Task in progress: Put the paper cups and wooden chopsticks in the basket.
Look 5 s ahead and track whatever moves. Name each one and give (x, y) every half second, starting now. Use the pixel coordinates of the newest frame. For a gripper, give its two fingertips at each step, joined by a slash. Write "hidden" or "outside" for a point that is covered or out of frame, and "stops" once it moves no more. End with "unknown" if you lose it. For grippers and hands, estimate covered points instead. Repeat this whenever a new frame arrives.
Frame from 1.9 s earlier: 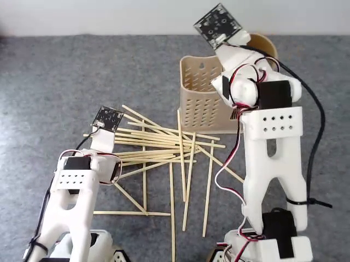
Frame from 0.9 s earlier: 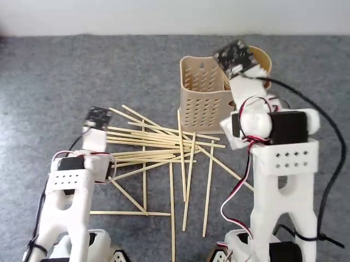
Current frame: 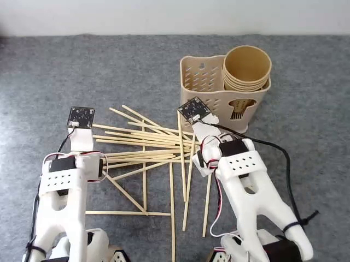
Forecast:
wooden chopstick: (208, 188) (207, 188) (208, 189) (211, 171) (215, 152) (219, 121) (227, 68) (227, 33) (216, 40) (203, 67) (197, 99)
wooden chopstick: (222, 165) (221, 166) (211, 169) (211, 160) (212, 147) (217, 116) (228, 64) (228, 29) (216, 36) (201, 57) (187, 79)
wooden chopstick: (178, 140) (178, 140) (177, 140) (171, 152) (165, 165) (155, 176) stops
wooden chopstick: (151, 139) (151, 139) (150, 139) (149, 146) (148, 152) stops
wooden chopstick: (189, 181) (188, 181) (188, 181) (165, 189) (147, 195) stops
wooden chopstick: (182, 156) (180, 159) (180, 159) (161, 167) (145, 172) stops
right gripper: (200, 158)/(217, 151) (199, 165)/(216, 158) (206, 166)/(212, 164) (209, 161)/(215, 159) (212, 153)/(218, 150) (216, 124)/(224, 121) (225, 65)/(235, 64) (226, 23)/(235, 24) (213, 31)/(221, 30) (208, 51)/(215, 50) (217, 81)/(222, 81)

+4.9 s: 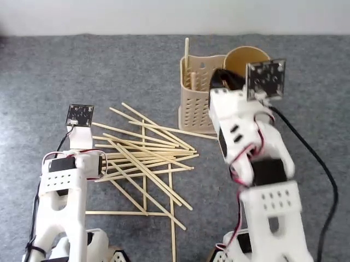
wooden chopstick: (193, 98) (214, 102) stops
wooden chopstick: (186, 79) (192, 78) (209, 82) stops
wooden chopstick: (155, 176) (155, 176) (155, 176) (155, 176) (155, 176) (126, 186) (116, 183) (117, 153) (130, 87) (166, 17) (186, 44)
wooden chopstick: (147, 195) (147, 195) (147, 195) (147, 195) (147, 195) (143, 200) stops
left gripper: (88, 162)/(91, 162) (88, 162)/(91, 162) (99, 160)/(106, 162) (107, 158)/(119, 159) (115, 155)/(131, 157) (118, 158)/(126, 158) (117, 149)/(122, 149) (118, 120)/(124, 121) (130, 63)/(136, 64) (156, 0)/(162, 0) (180, 4)/(188, 3)
right gripper: (217, 69)/(223, 69) (217, 128)/(222, 128) (224, 150)/(228, 150) (224, 153)/(228, 152) (224, 156)/(228, 155) stops

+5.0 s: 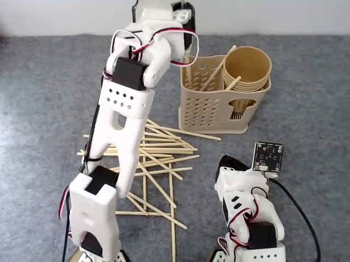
wooden chopstick: (186, 44) (211, 79) stops
wooden chopstick: (144, 152) (144, 152) (144, 152) (144, 152) (137, 157) (124, 165) (123, 151) (130, 128) (158, 84) (185, 41) (190, 39)
wooden chopstick: (145, 171) (145, 171) (145, 171) (145, 171) (133, 171) (113, 170) (128, 180) (151, 188) (173, 184) (195, 180) (195, 180)
left gripper: (180, 4)/(188, 3) (167, 15)/(200, 17) (142, 67)/(172, 67) (118, 118)/(144, 116) (110, 141)/(129, 139) (113, 145)/(123, 144) (114, 126)/(121, 125) (119, 97)/(125, 96) (144, 50)/(151, 48) (168, 3)/(176, 0) (183, 1)/(191, 0)

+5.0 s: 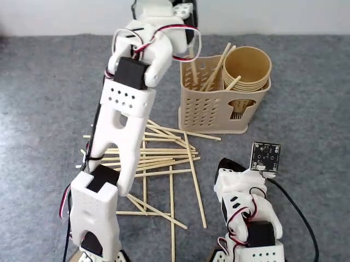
wooden chopstick: (190, 39) (184, 78) (208, 82) stops
left gripper: (183, 1)/(191, 0) (174, 9)/(200, 10) (124, 15)/(159, 13) (61, 46)/(83, 41) (74, 99)/(94, 96) (87, 131)/(108, 130) (101, 162)/(121, 164) (110, 185)/(129, 188) (110, 192)/(129, 195) (109, 193)/(128, 194) (107, 192)/(126, 191)

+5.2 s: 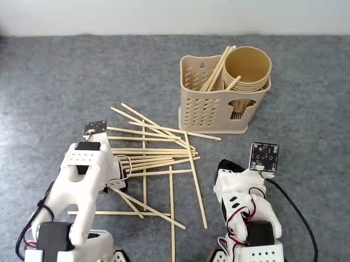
wooden chopstick: (141, 204) (118, 219) (118, 213) (123, 176) (150, 96) (172, 42) (198, 70) (211, 99) stops
left gripper: (106, 192)/(124, 191) (106, 191)/(113, 191) (107, 182)/(114, 182) (117, 139)/(122, 139) (139, 63)/(145, 61) (158, 14)/(165, 12) (174, 21)/(188, 22) (142, 45)/(162, 45) (88, 77)/(110, 72) (52, 110)/(74, 103) (56, 154)/(73, 147)

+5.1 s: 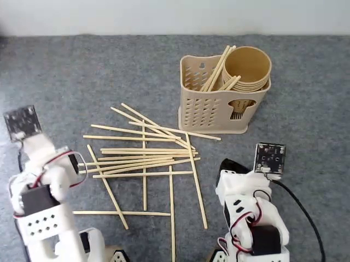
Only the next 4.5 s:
wooden chopstick: (172, 213) (172, 213) (172, 213) (172, 213) (173, 214) (173, 214) (182, 215) (194, 211) (206, 160) (212, 105)
left gripper: (59, 163)/(74, 156) (67, 176)/(77, 172) (63, 172)/(70, 171) stops
right gripper: (224, 159)/(228, 159) (209, 166)/(215, 165) (198, 180)/(206, 177) (169, 192)/(181, 185) (168, 198)/(181, 190) (167, 205)/(181, 195) (174, 202)/(184, 196) (185, 195)/(190, 192) (200, 146)/(207, 144) (208, 92)/(217, 92)

